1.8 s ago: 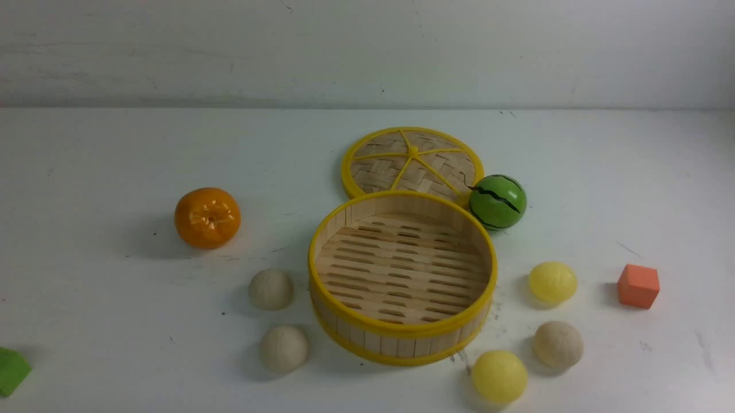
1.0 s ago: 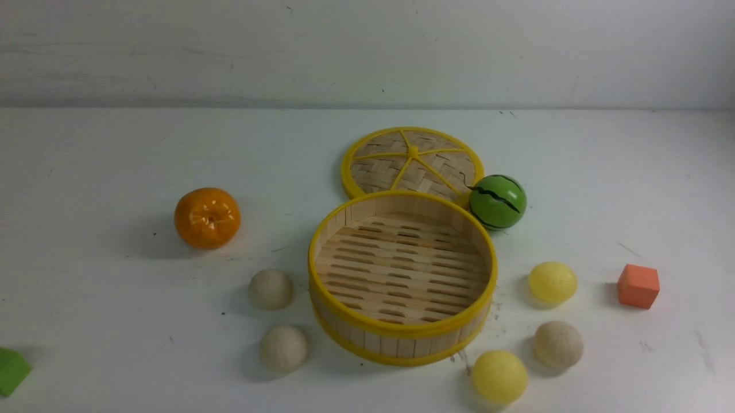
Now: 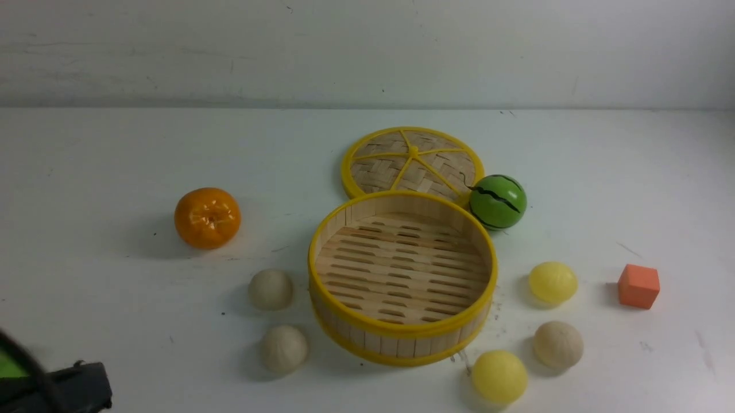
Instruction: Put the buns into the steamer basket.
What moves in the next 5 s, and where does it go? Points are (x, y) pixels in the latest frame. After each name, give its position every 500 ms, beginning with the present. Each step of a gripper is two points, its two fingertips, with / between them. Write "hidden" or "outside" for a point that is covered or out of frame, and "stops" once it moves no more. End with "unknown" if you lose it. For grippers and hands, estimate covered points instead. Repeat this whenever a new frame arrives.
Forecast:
white bun: (284, 348) (284, 348) (283, 348) (283, 349) (283, 350) (281, 350) (333, 287) (363, 281) (375, 283) stops
robot's left gripper: (77, 359)/(77, 359) (237, 359)/(237, 359) (304, 333)/(304, 333) (283, 320)/(298, 324) (290, 323)/(312, 331) (291, 329)/(307, 335) (315, 285)/(315, 285) (394, 258)/(395, 258) (362, 227)/(398, 242) (252, 265)/(271, 268) (267, 265)/(288, 268)

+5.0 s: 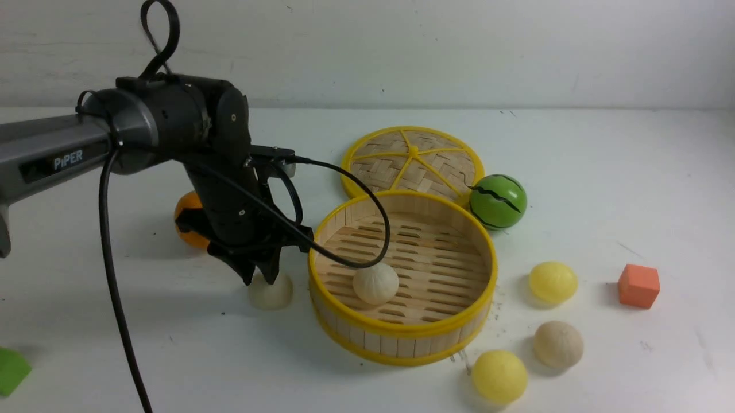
white bun: (271, 289) (273, 288) (271, 293) (322, 235) (336, 235) (347, 234) stops
robot's left gripper: (267, 265)/(288, 268) (274, 269)/(295, 272) (281, 280)/(281, 280) (329, 215)/(329, 215) (369, 212)/(369, 212) (347, 194)/(377, 201) (270, 119)/(270, 119) (114, 356)/(114, 356) outside outside outside
robot's right gripper: outside outside outside outside outside outside outside outside outside (622, 384)/(646, 384) (496, 369)/(518, 362)

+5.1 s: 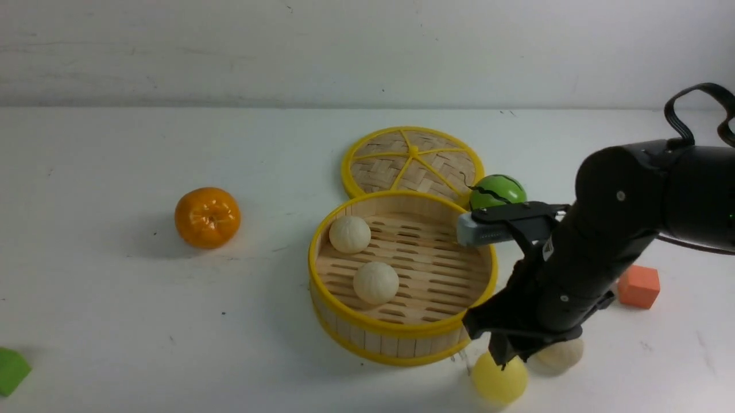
yellow bun: (500, 376) (503, 375) (503, 378) (502, 371) (496, 328) (470, 294) (436, 283) stops
robot's right gripper: (491, 359)/(513, 353) (491, 363)/(513, 357) (493, 365)/(511, 360) (494, 371)/(508, 367) (513, 354)/(514, 354) (456, 258)/(457, 257) (423, 276)/(439, 272) (542, 288)/(586, 274) (560, 320)/(594, 317) (546, 325)/(572, 324) (548, 337)/(567, 336)

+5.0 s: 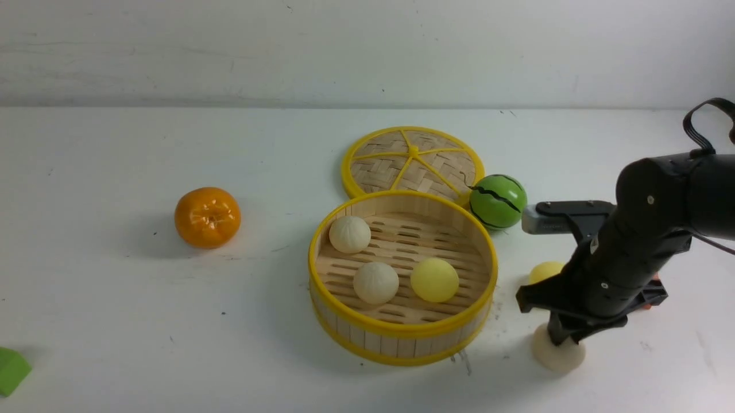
white bun: (558, 348) (533, 291) (490, 267) (448, 242) stops
yellow bun: (552, 282) (552, 282) (552, 282) (552, 282) (552, 282) (552, 282) (507, 268) (450, 250) (404, 237) stops
robot's right gripper: (548, 337)/(567, 336) (537, 284)/(539, 284) (456, 227)/(458, 227) (438, 226)/(475, 225) (568, 266)/(588, 266) (541, 270)/(565, 271) (552, 274)/(554, 274) (445, 195)/(447, 195) (397, 229)/(411, 229) (435, 193)/(464, 189) (563, 306)/(563, 306)

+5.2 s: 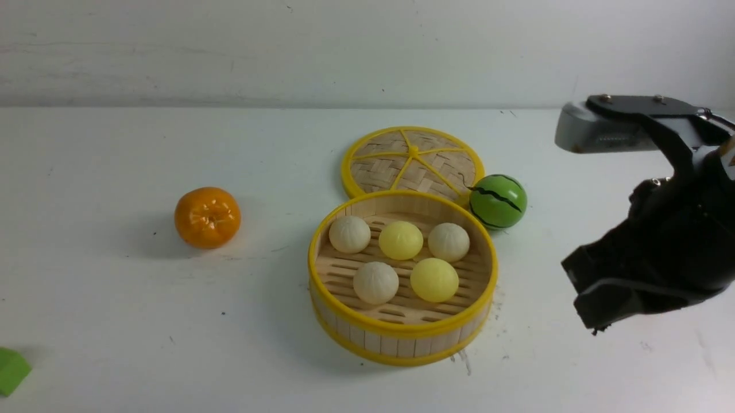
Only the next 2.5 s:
robot's right gripper: (578, 310)/(578, 310) (708, 276)/(708, 276) outside stops

